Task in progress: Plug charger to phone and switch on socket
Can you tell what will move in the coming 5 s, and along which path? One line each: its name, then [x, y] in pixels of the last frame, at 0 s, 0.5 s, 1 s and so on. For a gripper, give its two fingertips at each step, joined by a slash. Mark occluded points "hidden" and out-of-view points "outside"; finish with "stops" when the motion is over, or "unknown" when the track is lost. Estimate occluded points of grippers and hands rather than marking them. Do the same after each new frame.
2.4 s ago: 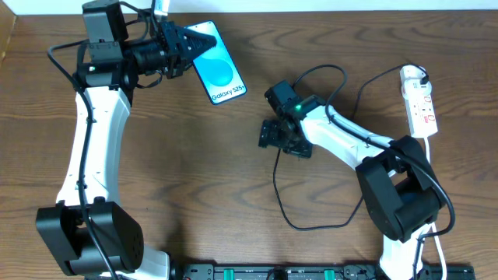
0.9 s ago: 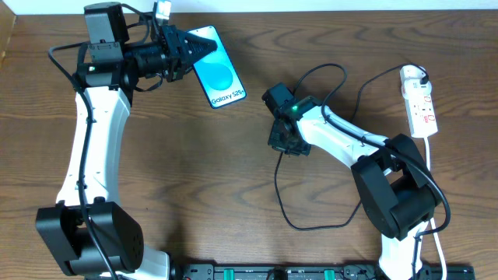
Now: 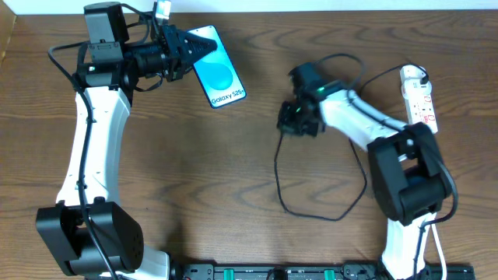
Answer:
blue-screen Galaxy smartphone: [215, 67] [213, 53] [212, 40] [212, 32] [210, 33] [205, 32] [202, 33] [206, 37] [207, 38] stops
black charging cable: [338, 150] [333, 135] [328, 131] [323, 129] [321, 130] [321, 131] [319, 133] stops
robot's left gripper: [214, 45]/[215, 45] [212, 30]/[213, 29] [209, 11]/[210, 10] outside [206, 6]/[206, 6] [191, 7]/[191, 6] [198, 13]/[198, 12] [206, 16]/[206, 15] stops
robot's right gripper: [282, 128]/[282, 128] [273, 88]/[273, 88] [261, 83]/[261, 83] [248, 83]/[248, 83] [248, 84]/[248, 84] [247, 85]/[247, 85] [236, 97]/[236, 97] [231, 94]/[231, 94] stops

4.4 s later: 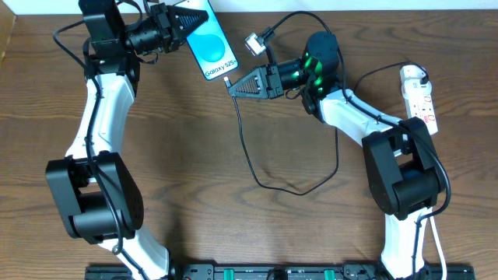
blue-screen Galaxy smartphone: [207, 39] [210, 40] [212, 41] [212, 41] [212, 41] [212, 42] [211, 40] [211, 41] [211, 42] [207, 44] [202, 48]
robot's left gripper: [206, 16]/[206, 15] [207, 17]/[207, 16] [212, 18]/[212, 17] [212, 18]/[213, 18] [214, 19]/[214, 18] [214, 19]/[214, 18] [213, 17]/[213, 17] [213, 18]/[213, 17] [215, 21]/[215, 20] [213, 23]/[213, 23] [202, 27]/[202, 26]
robot's right gripper: [230, 92]/[230, 92] [230, 92]/[230, 92] [230, 93]/[230, 93] [234, 92]/[234, 92] [232, 94]/[232, 94] [232, 94]/[232, 94] [229, 91]/[229, 91] [228, 91]/[228, 91] [228, 93]/[228, 93] [238, 80]/[237, 78] [270, 73]/[277, 90]

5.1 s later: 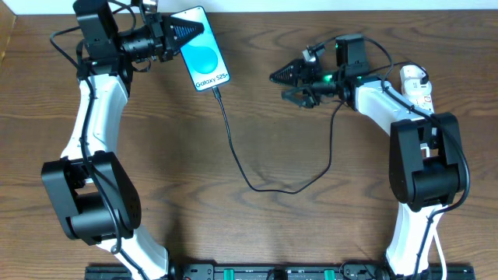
blue-screen Galaxy smartphone: [201, 49] [224, 79] [266, 119] [279, 133] [280, 135] [280, 136] [279, 137] [277, 138] stops
black charging cable: [310, 132] [319, 144] [338, 162] [344, 168] stops
robot's left gripper: [202, 28]/[202, 27] [227, 64]/[228, 63] [276, 107]/[277, 107] [285, 122]/[286, 121] [285, 122]/[286, 122] [282, 124]/[283, 124] [280, 126]/[284, 124] [277, 127]/[288, 121] [258, 130]/[270, 122] [224, 130]/[237, 122] [168, 125]/[186, 118]
robot's right gripper: [272, 78]/[282, 95] [301, 72]/[327, 88] [309, 67]/[337, 83] stops

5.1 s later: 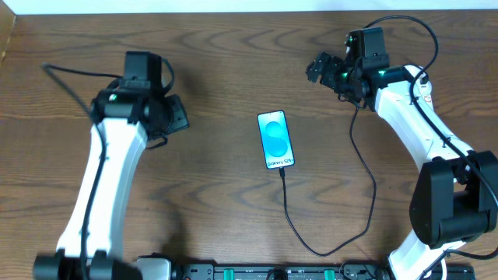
robot's left gripper: [163, 125]/[182, 119] [140, 131]/[180, 118] stops
robot's right gripper: [309, 69]/[338, 85] [309, 71]/[339, 87] [325, 75]/[358, 84] [408, 52]/[444, 68] [454, 56]/[489, 74] [428, 77]/[458, 89] [422, 81]/[453, 88] [415, 87]/[443, 94] [407, 88]/[434, 94] [405, 86]/[433, 92] [403, 91]/[430, 97]

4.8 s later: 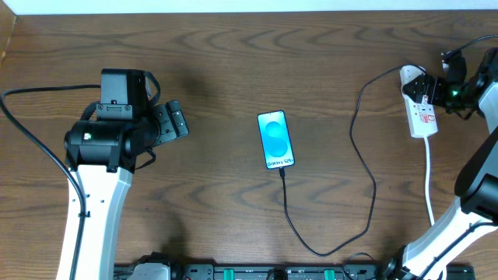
robot's right gripper: [405, 88]/[432, 94] [403, 90]/[430, 97] [402, 89]/[428, 97] [401, 86]/[425, 95] [399, 87]/[424, 95] [396, 87]/[423, 95] [393, 85]/[423, 95] [392, 83]/[422, 96] [392, 83]/[422, 96] [392, 86]/[423, 96] [396, 89]/[424, 96]

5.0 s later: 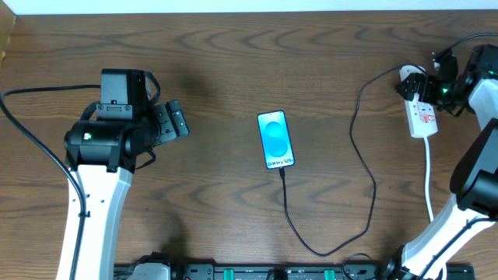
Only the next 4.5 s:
robot's right gripper: [396, 89]/[424, 96] [388, 100]/[416, 106] [393, 99]/[423, 105] [403, 96]/[434, 104] [400, 94]/[431, 100] [397, 93]/[428, 99] [397, 93]/[428, 98] stops

